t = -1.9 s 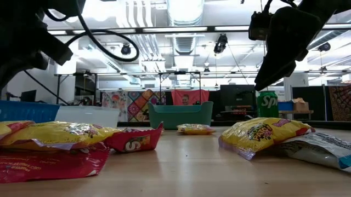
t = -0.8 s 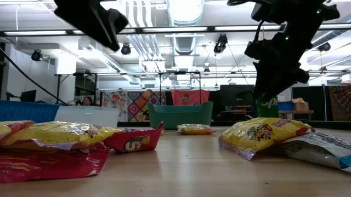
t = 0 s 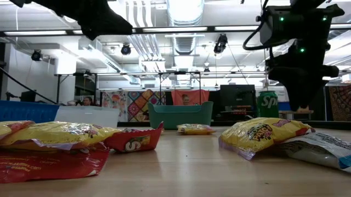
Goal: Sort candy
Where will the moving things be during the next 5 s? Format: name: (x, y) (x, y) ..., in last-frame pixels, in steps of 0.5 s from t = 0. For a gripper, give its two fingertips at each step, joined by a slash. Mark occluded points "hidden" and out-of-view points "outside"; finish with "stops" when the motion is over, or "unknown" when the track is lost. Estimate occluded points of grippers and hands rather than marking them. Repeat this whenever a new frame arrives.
small red candy packet: hidden hidden hidden (267, 113) (239, 88) (200, 78) hidden hidden hidden hidden hidden
robot's left gripper: (131, 31)/(132, 29) (134, 37)/(134, 35) (135, 41)/(136, 40) (138, 43)/(138, 41) (138, 45)/(139, 43) (139, 45)/(139, 42) (138, 45)/(139, 42) (139, 44)/(140, 42) (141, 40)/(142, 37) (141, 39)/(142, 36) (145, 42)/(146, 39)
robot's right gripper: (294, 110)/(302, 107) (290, 118)/(299, 116) (289, 130)/(295, 130) (286, 125)/(286, 125) (243, 89)/(243, 89) (204, 82)/(204, 82) (195, 91)/(200, 91) (199, 76)/(205, 81) (222, 73)/(223, 79) (240, 78)/(238, 83) (282, 95)/(274, 98)

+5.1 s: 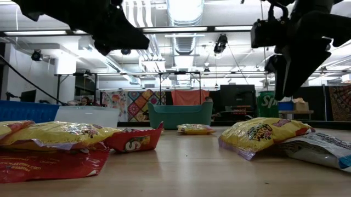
yellow candy bag: (141, 132) (141, 132) (141, 132) (141, 132) (141, 132) (134, 102) (80, 61) (2, 88) (11, 99) hidden hidden
robot's left gripper: (148, 47)/(149, 44) (155, 75)/(156, 73) (147, 117)/(147, 122) (142, 132)/(142, 138) (140, 135)/(140, 136) (145, 94)/(145, 94) (66, 41)/(66, 41) outside (1, 91)/outside (6, 91)/outside (7, 91)/outside
robot's right gripper: (286, 96)/(278, 99) (279, 85)/(274, 90) (277, 83)/(271, 89) (274, 82)/(268, 87) (272, 82)/(267, 87) (270, 87)/(265, 92) (270, 90)/(265, 95) (268, 89)/(263, 94) (267, 88)/(262, 94) (266, 87)/(261, 93) (261, 84)/(258, 90)

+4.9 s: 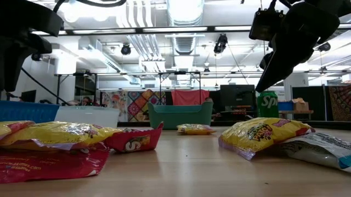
white and blue candy bar: hidden hidden hidden hidden hidden hidden hidden (225, 80) (223, 71) (220, 63) (195, 63)
robot's left gripper: (6, 91)/outside (69, 59)/(63, 57) (122, 34)/(120, 31) (135, 37)/(137, 35) (144, 42)/(146, 40) (145, 44)/(147, 43) (152, 55)/(153, 53) (175, 52)/(176, 50) (202, 54)/(205, 54) (203, 54)/(203, 54) (186, 55)/(186, 55)
robot's right gripper: (262, 84)/(258, 90) (245, 93)/(252, 97) (253, 116)/(263, 118) (255, 127)/(265, 127) (249, 124)/(259, 125) (249, 134)/(256, 134) (242, 117)/(243, 117) (215, 69)/(215, 71) (217, 63)/(217, 66) (217, 61)/(216, 67) (218, 52)/(217, 65)

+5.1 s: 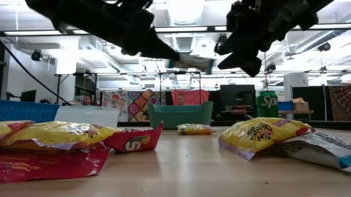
white and blue candy bar: (190, 63) (117, 78) hidden hidden hidden hidden hidden hidden hidden hidden hidden
robot's left gripper: (176, 56)/(176, 56) (108, 72)/(108, 72) (93, 96)/(94, 96) (91, 97)/(92, 98) (89, 97)/(94, 100) (110, 72)/(115, 74) (131, 51)/(135, 50) (133, 58)/(137, 59) (158, 73)/(159, 74) (191, 119)/(194, 124) (188, 129)/(189, 132)
robot's right gripper: (218, 54)/(218, 66) (216, 54)/(218, 65) (216, 59)/(218, 69) (216, 59)/(218, 69) (216, 59)/(218, 69) (218, 62)/(221, 72) (234, 74)/(238, 84) (322, 92)/(328, 99) (311, 99)/(313, 101) (299, 95)/(300, 98) (293, 94)/(294, 97)

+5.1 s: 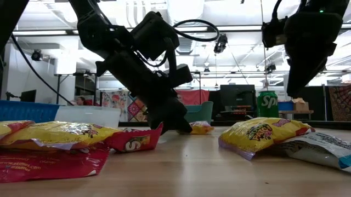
yellow candy bag: (196, 128) (192, 106) (117, 49) (25, 72) hidden hidden hidden hidden hidden hidden hidden
robot's left gripper: (188, 131)/(189, 131) (186, 99)/(186, 99) (110, 37)/(110, 37) (19, 62)/(19, 62) outside (58, 63)/(51, 58) (116, 22)/(110, 18) (123, 27)/(119, 25) (127, 28)/(124, 25) (133, 55)/(130, 54) (165, 45)/(164, 43)
robot's right gripper: (290, 93)/(291, 96) (280, 90)/(281, 93) (273, 87)/(274, 90) (269, 84)/(270, 88) (269, 84)/(270, 88) (280, 76)/(282, 85) outside outside outside outside (319, 106)/(319, 106)

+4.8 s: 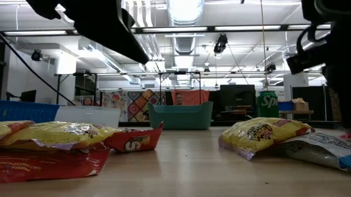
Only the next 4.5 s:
white and blue candy bar: hidden (252, 113) (241, 120) (229, 126) (223, 130) (224, 131) (223, 131) (223, 131) (222, 129) (217, 81)
robot's left gripper: (146, 61)/(144, 61) (188, 18)/(187, 14) (196, 19)/(195, 15) (195, 32)/(196, 30) (193, 40)/(194, 39) (192, 41)/(194, 40) (193, 41)/(194, 39) (193, 41)/(194, 39) (193, 41)/(194, 39) (189, 48)/(194, 45)
robot's right gripper: outside (274, 72)/(274, 72) (262, 73)/(262, 73) (240, 90)/(240, 90) (228, 115)/(228, 114) (233, 127)/(233, 127) (230, 115)/(229, 115) (231, 129)/(222, 125) (218, 136)/(215, 135) (211, 77)/(210, 78)

